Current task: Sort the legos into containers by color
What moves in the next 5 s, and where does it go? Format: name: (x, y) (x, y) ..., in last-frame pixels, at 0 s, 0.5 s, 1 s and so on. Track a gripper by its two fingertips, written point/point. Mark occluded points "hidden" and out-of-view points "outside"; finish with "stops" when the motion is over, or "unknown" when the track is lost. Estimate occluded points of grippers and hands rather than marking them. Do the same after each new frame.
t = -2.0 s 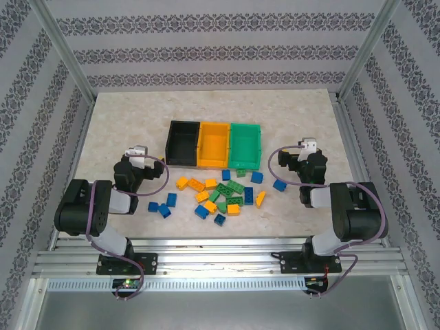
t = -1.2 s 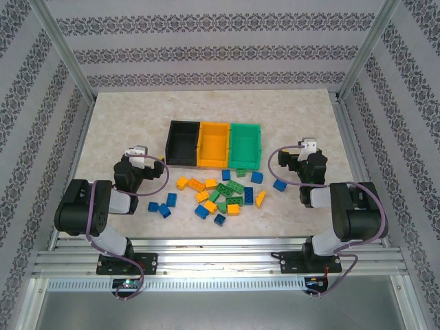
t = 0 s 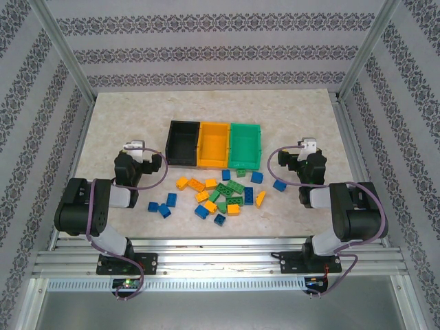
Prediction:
robot's left gripper: (133, 149)/(156, 151) (121, 149)/(146, 148) (122, 152)/(146, 148) (151, 181)/(172, 175) (163, 183)/(183, 180) (172, 183)/(188, 183) (178, 184)/(183, 184) (175, 158)/(181, 158) (176, 150)/(190, 150) (187, 168)/(199, 169) (216, 178)/(227, 183)
robot's right gripper: (284, 148)/(307, 148) (291, 146)/(316, 147) (286, 141)/(307, 145) (250, 157)/(272, 155) (243, 162)/(267, 157) (245, 159)/(269, 154) (245, 160)/(269, 155) (246, 160)/(269, 155) (246, 160)/(270, 155) (247, 160)/(270, 156) (267, 156)/(289, 160)

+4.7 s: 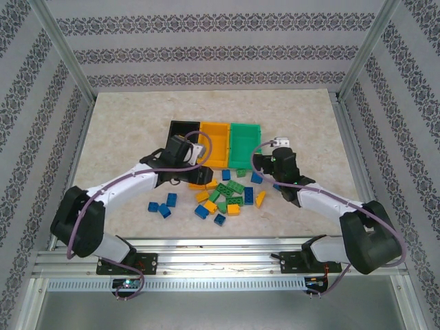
robot's left gripper: (199, 173)/(210, 176) (225, 178)/(236, 185) (230, 183)/(242, 192) (237, 183)/(250, 190) (241, 187)/(255, 193) (242, 189)/(254, 194) (244, 194)/(256, 199) (246, 196)/(252, 199) (238, 174)/(244, 177) (208, 146)/(220, 149) (196, 159)/(209, 162)
robot's right gripper: (258, 154)/(281, 154) (269, 154)/(290, 159) (269, 154)/(290, 160) (269, 155)/(290, 161) (271, 155)/(292, 161) (271, 155)/(292, 162) (272, 155)/(293, 162) (272, 155)/(293, 162) (272, 155)/(293, 162) (261, 158)/(282, 161) (232, 168)/(249, 163)

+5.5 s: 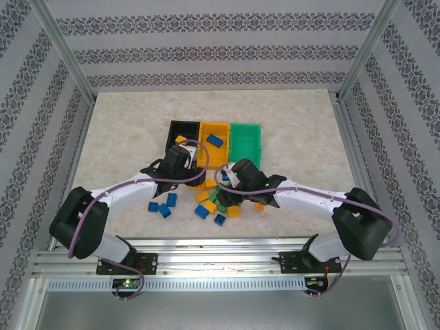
small green brick: hidden hidden (241, 173) hidden hidden hidden hidden hidden (247, 148) hidden hidden
robot's left gripper: (190, 170)/(202, 173) (187, 170)/(199, 173) (182, 167)/(195, 169) (182, 168)/(194, 170) (182, 171)/(194, 173) (181, 170)/(193, 172) (181, 170)/(193, 172) (180, 170)/(192, 172) (178, 170)/(190, 171) stops
robot's right gripper: (220, 196)/(233, 188) (230, 191)/(245, 185) (236, 186)/(251, 183) (231, 174)/(245, 172) (233, 173)/(243, 171) (235, 172)/(242, 171) (244, 144)/(255, 145) (246, 162)/(259, 161) (256, 180)/(269, 180) (255, 180)/(267, 178) (253, 181)/(258, 179)

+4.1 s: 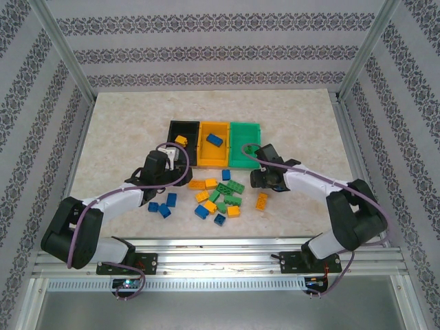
robot's left gripper: (178, 170)/(190, 171) (177, 170)/(189, 170) (177, 169)/(189, 170) (176, 169)/(188, 169) (176, 169)/(188, 169) (176, 169)/(188, 169) (177, 170)/(190, 170) (175, 181)/(190, 177) (185, 184)/(200, 183) (186, 188)/(202, 187) (193, 186)/(200, 185)
robot's right gripper: (256, 180)/(269, 180) (255, 180)/(265, 179) (249, 178)/(255, 177) (215, 147)/(221, 146) (206, 142)/(217, 139) (222, 159)/(233, 155) (240, 171)/(252, 167) (243, 166)/(256, 162) stops

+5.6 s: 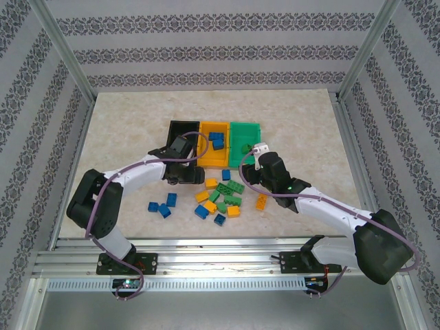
long orange-yellow brick: hidden (190, 176) (189, 176) hidden hidden hidden (182, 149) stops
square yellow brick: (211, 184) (211, 184) (211, 184) (211, 184) (211, 184) (211, 184) hidden (210, 183) hidden hidden (188, 148)
robot's left gripper: (182, 179)/(200, 179) (181, 175)/(200, 178) (184, 176)/(198, 178) (172, 150)/(191, 152) (177, 157)/(195, 159) (194, 177)/(211, 182) (200, 183)/(217, 187) (201, 180)/(217, 183) (204, 181)/(214, 182) (185, 160)/(196, 162) (176, 138)/(191, 140)

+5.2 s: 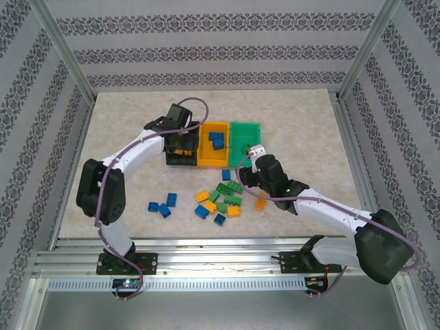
curved yellow brick: (261, 201) (261, 201) (261, 201) hidden hidden hidden hidden (175, 146) stops
robot's left gripper: (177, 141)/(192, 143) (175, 158)/(190, 160) (174, 165)/(190, 167) (174, 165)/(190, 167) (172, 165)/(187, 167) (163, 169)/(177, 166) (159, 168)/(174, 164) (161, 167)/(176, 163) (170, 169)/(183, 165) (182, 173)/(197, 172) (186, 186)/(203, 191)
robot's right gripper: (239, 168)/(254, 163) (237, 171)/(252, 168) (255, 188)/(271, 188) (256, 202)/(270, 203) (250, 197)/(257, 196) (215, 169)/(222, 167) (177, 134)/(184, 132) (179, 135)/(190, 132) (208, 153)/(219, 150) (252, 163)/(263, 163) (262, 171)/(273, 171)

